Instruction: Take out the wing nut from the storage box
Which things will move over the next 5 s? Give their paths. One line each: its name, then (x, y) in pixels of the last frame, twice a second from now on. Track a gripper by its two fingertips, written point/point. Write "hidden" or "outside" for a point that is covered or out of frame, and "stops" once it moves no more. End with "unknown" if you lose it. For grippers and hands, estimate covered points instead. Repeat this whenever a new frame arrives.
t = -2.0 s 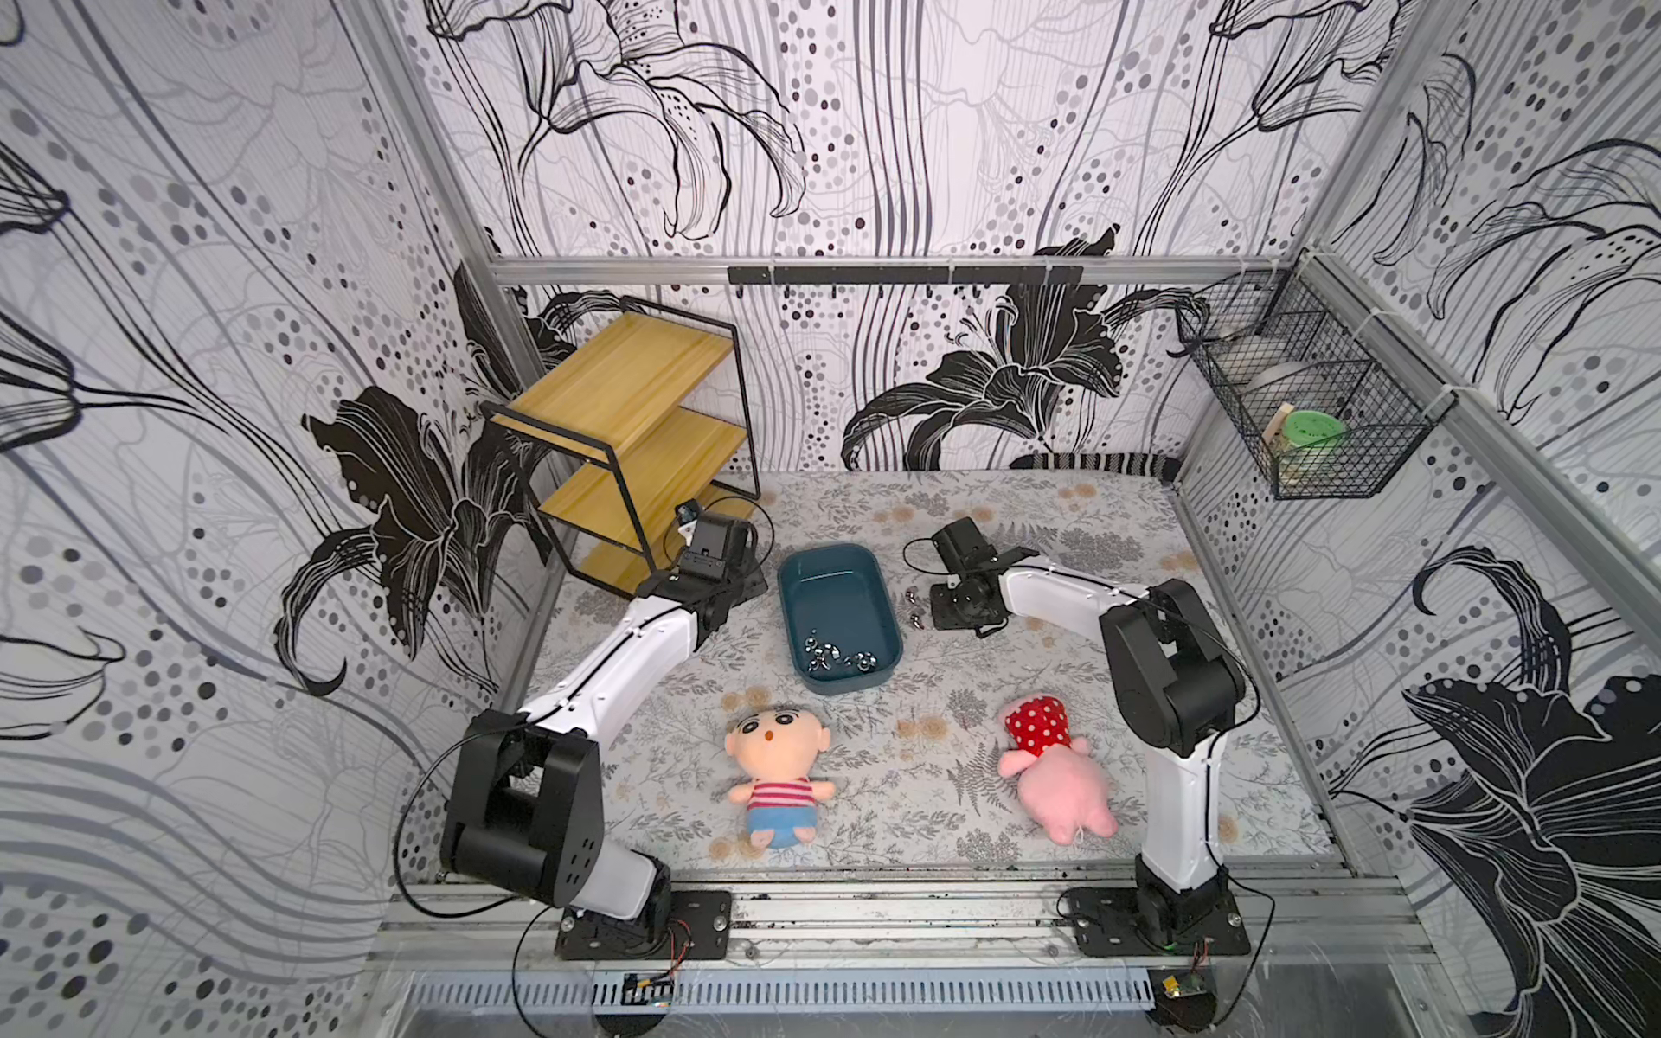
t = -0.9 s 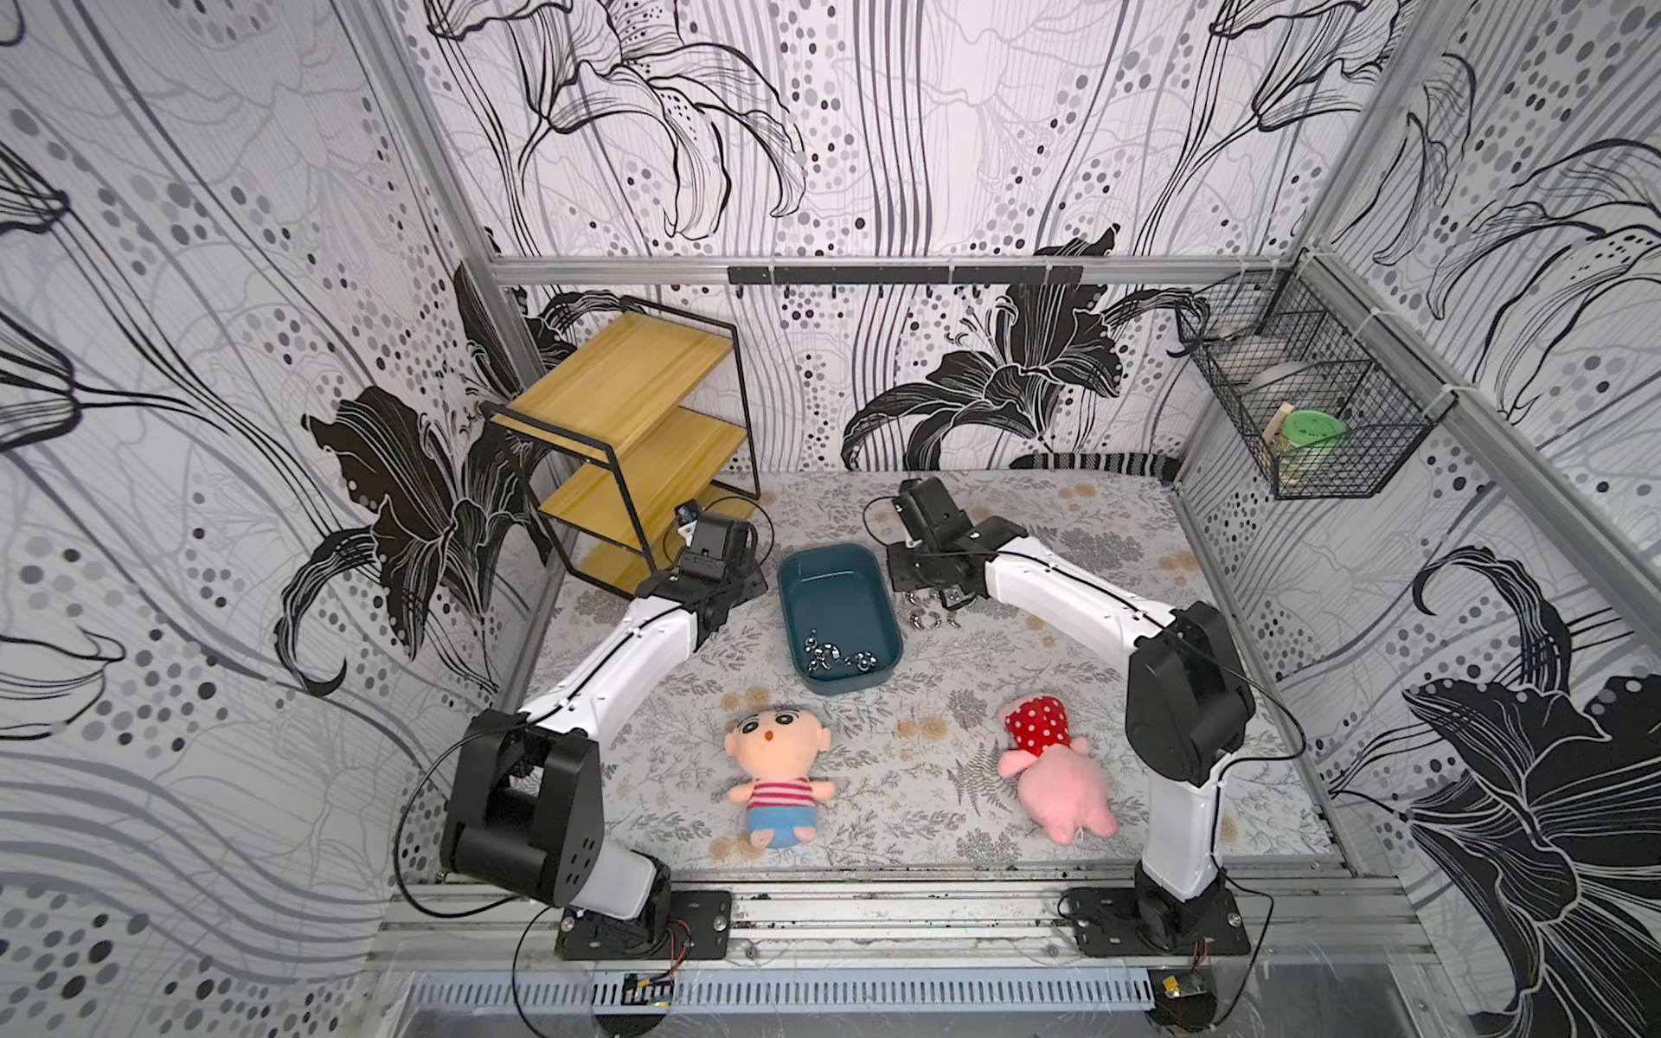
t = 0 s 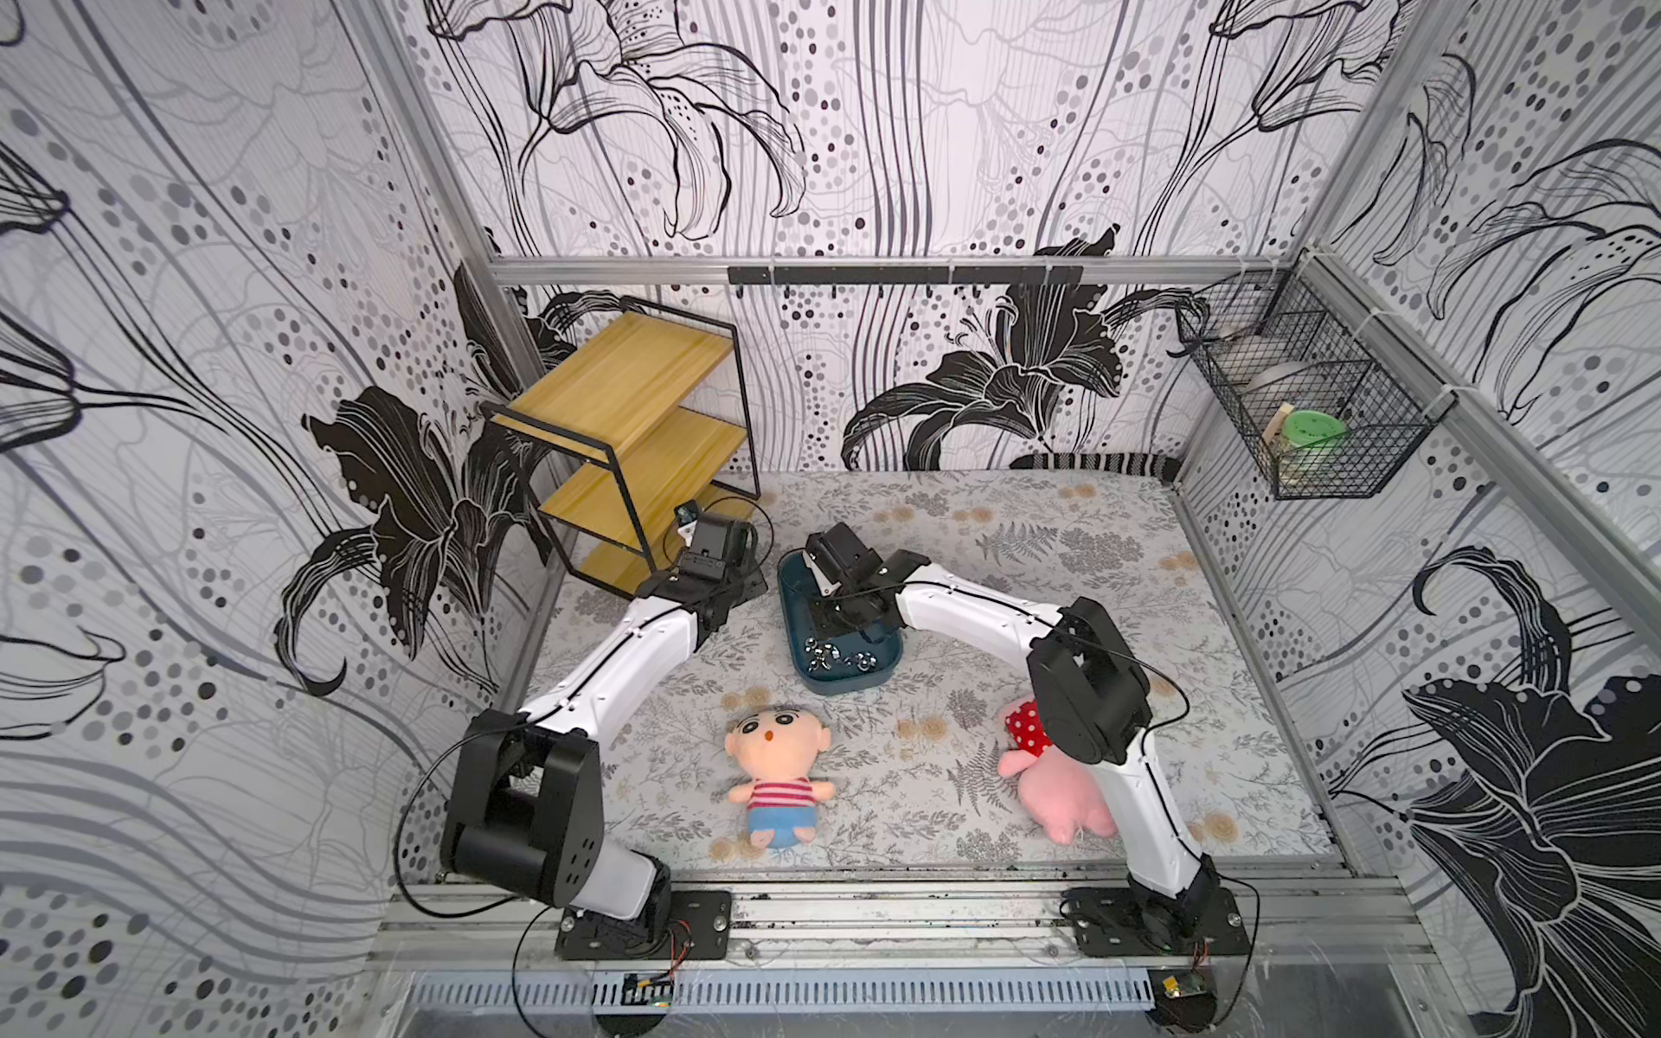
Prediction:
right gripper: (820, 636)/(836, 631) (812, 644)/(828, 638) (814, 644)/(826, 638) (821, 635)/(832, 630) (829, 624)/(840, 620) (846, 610)/(856, 607) (932, 605)/(942, 605) (963, 607)/(973, 607) stops

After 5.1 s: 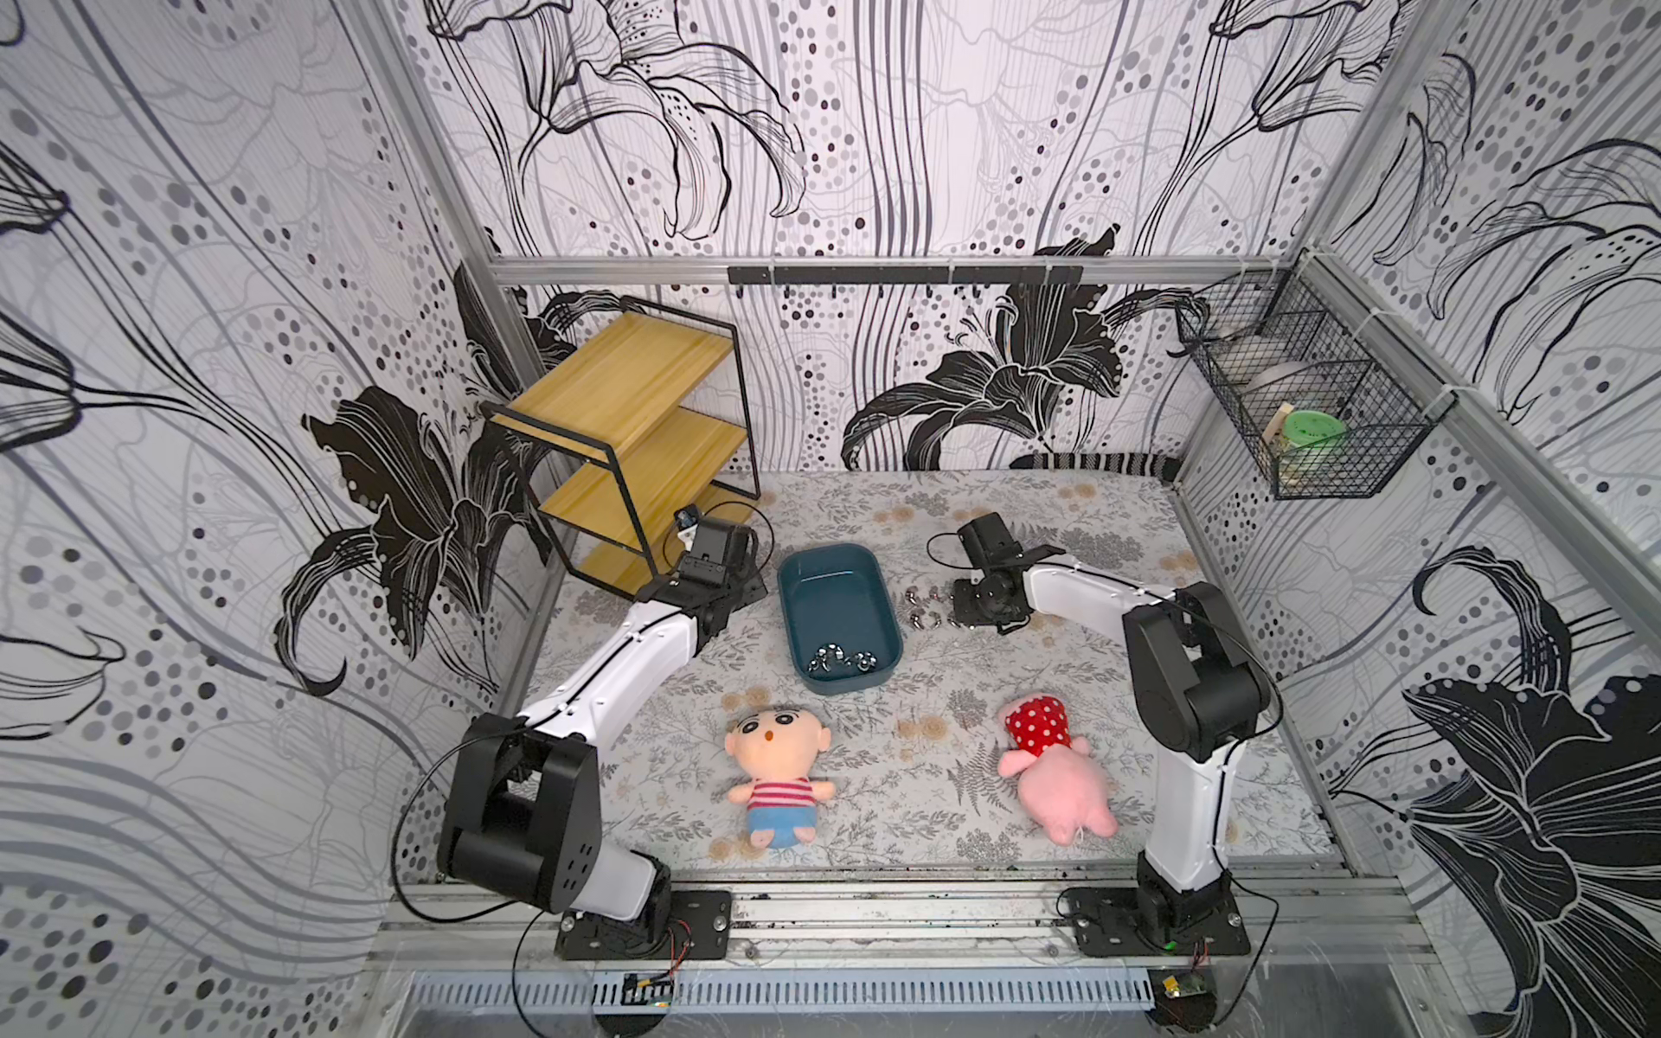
right gripper: (960, 620)/(976, 620) (889, 614)/(905, 610) (841, 619)/(857, 614) (830, 642)/(845, 637) (825, 654)/(838, 649) (828, 646)/(838, 641) (836, 631)/(846, 625) (869, 607)/(880, 605) (921, 636)/(932, 633) (919, 644)/(930, 641) (916, 648)/(928, 646)

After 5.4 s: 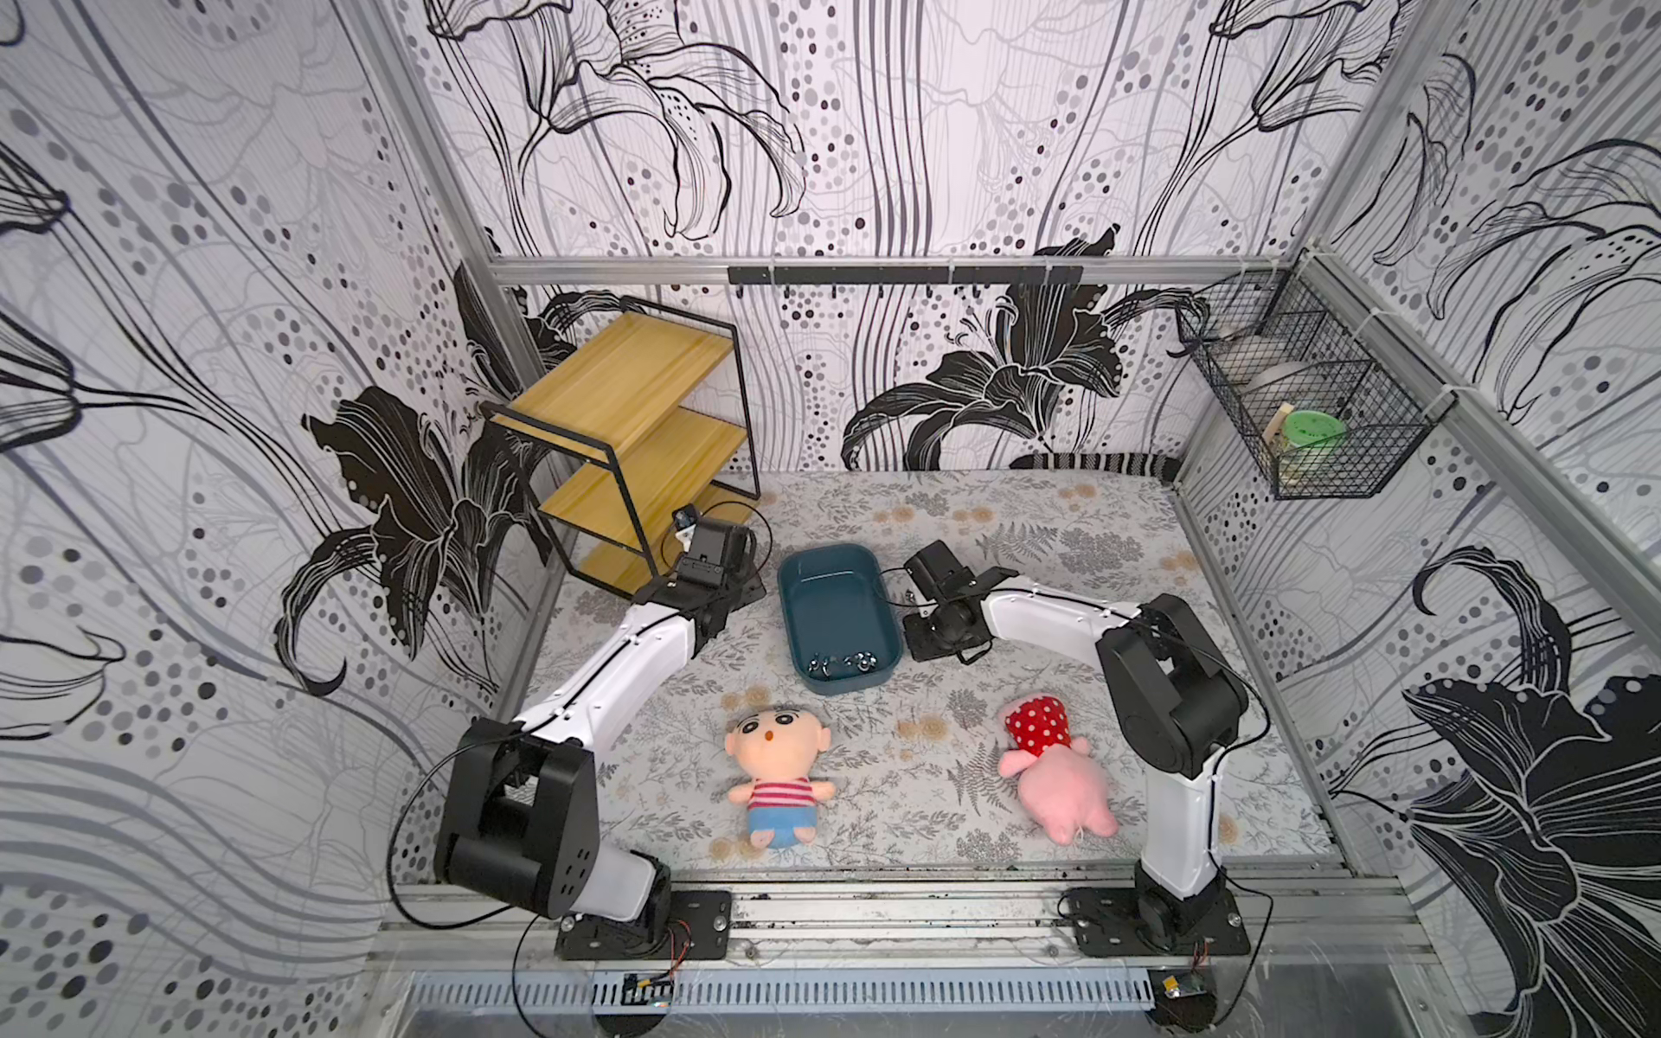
teal storage box: (841, 618) (841, 618) (841, 618) (841, 618) (841, 618) (837, 618) (829, 618) (814, 620) (794, 623) stops
right gripper: (914, 651)/(927, 649) (914, 651)/(929, 649) (875, 617)/(891, 615) (860, 621)/(876, 616) (880, 622)/(898, 617) (885, 622)/(901, 616) (874, 621)/(885, 613) (859, 614)/(868, 605) (841, 605)/(849, 594) (834, 600)/(842, 590) (831, 590)/(843, 579)

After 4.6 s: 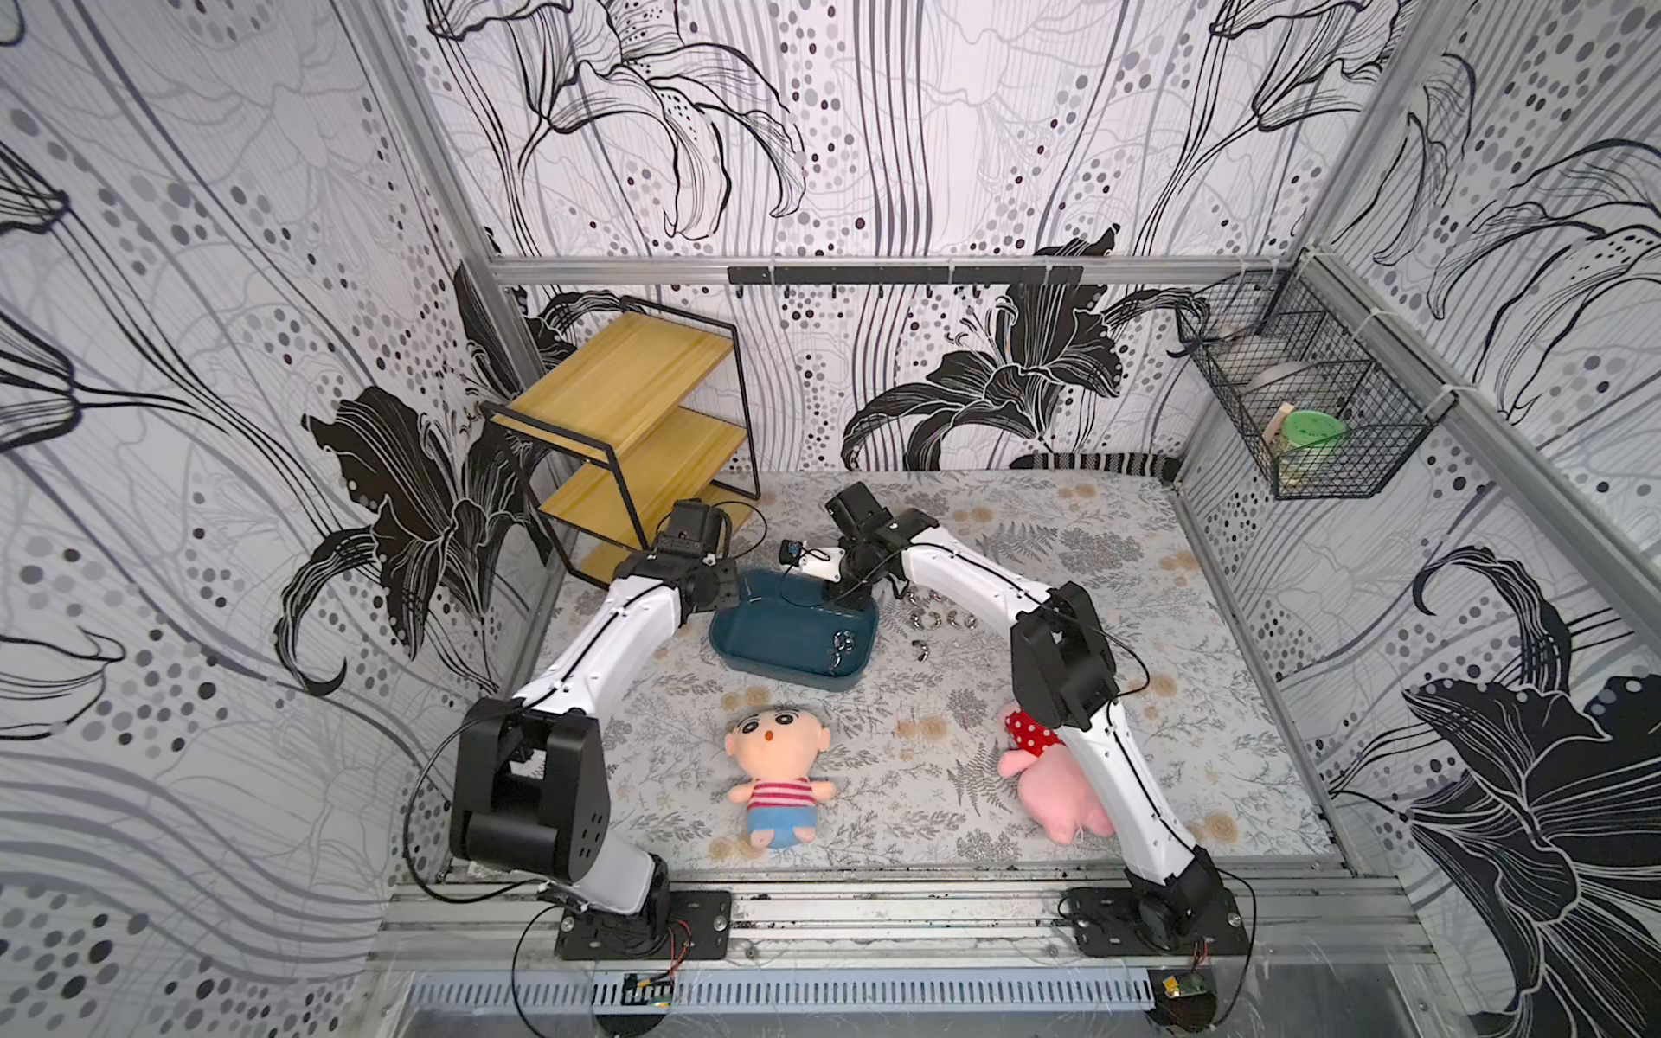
right gripper: (833, 599)/(841, 589) (830, 590)/(843, 580) (818, 601)/(833, 607) (823, 629)/(838, 634) (826, 637)/(841, 639) (828, 644)/(843, 644) (827, 640)/(838, 640) (827, 620)/(840, 616) (848, 624)/(861, 619) (846, 625)/(859, 620) (837, 610)/(850, 605)

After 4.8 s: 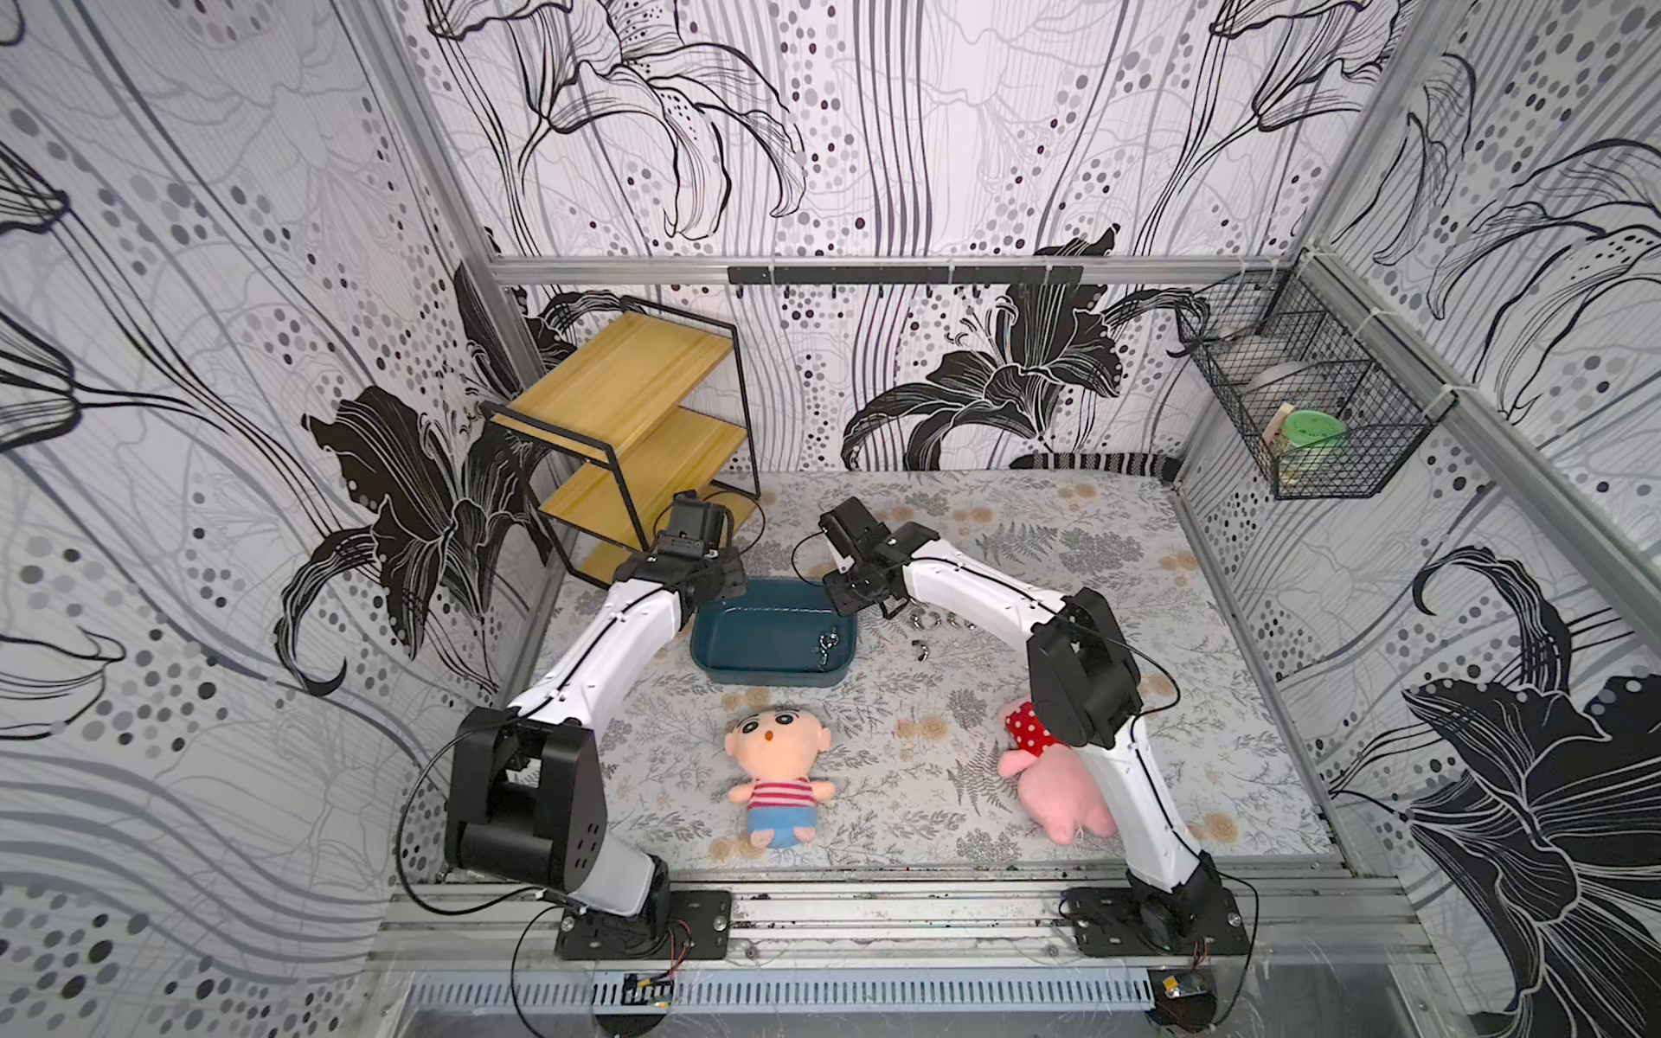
left gripper: (706, 592)/(732, 597) (731, 604)/(756, 607) (756, 613)/(779, 616) (797, 623)/(815, 628) (803, 627)/(819, 630) (807, 628)/(818, 631) (807, 617)/(818, 620) (810, 597)/(820, 599) (880, 621)/(891, 623) (932, 642)/(942, 644) (933, 648)/(944, 650)
right gripper: (838, 612)/(851, 607) (835, 606)/(848, 601) (836, 599)/(849, 594) (878, 561)/(891, 558) (884, 565)/(897, 562) (889, 568)/(902, 565) (903, 570)/(916, 567) (945, 566)/(958, 563) (993, 578)/(1006, 577) (1028, 585)/(1041, 585) (1026, 584)/(1039, 584)

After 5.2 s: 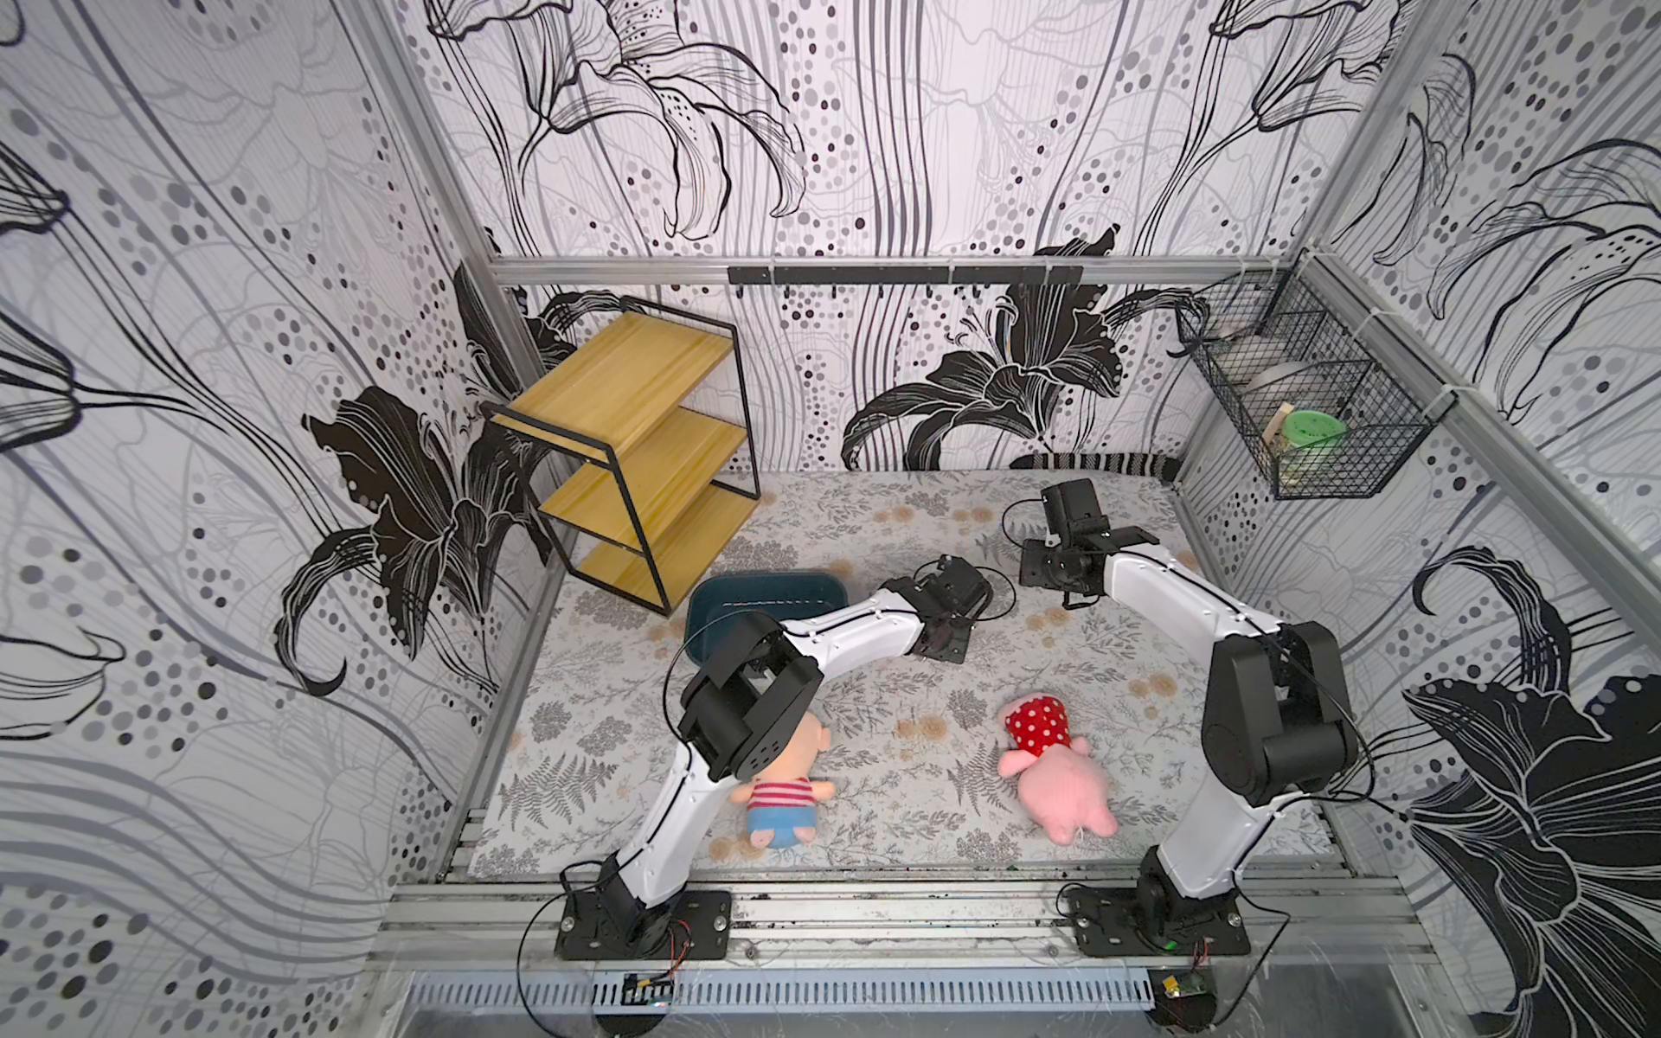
left gripper: (934, 649)/(945, 651) (932, 651)/(947, 654) (932, 644)/(947, 649) (828, 561)/(846, 568) (797, 581)/(815, 571) (786, 584)/(807, 571) (782, 581)/(801, 566) (779, 579)/(797, 563) (776, 589)/(789, 573) (771, 586)/(779, 576) (763, 584)/(771, 573)
right gripper: (1025, 584)/(1038, 584) (1025, 584)/(1038, 584) (1025, 584)/(1038, 584) (1023, 584)/(1035, 584) (1007, 584)/(1020, 584) (1002, 581)/(1015, 581) (994, 581)/(1007, 581) (986, 579)/(999, 579) (986, 579)/(999, 579) (981, 579)/(994, 579) (966, 579)/(978, 576)

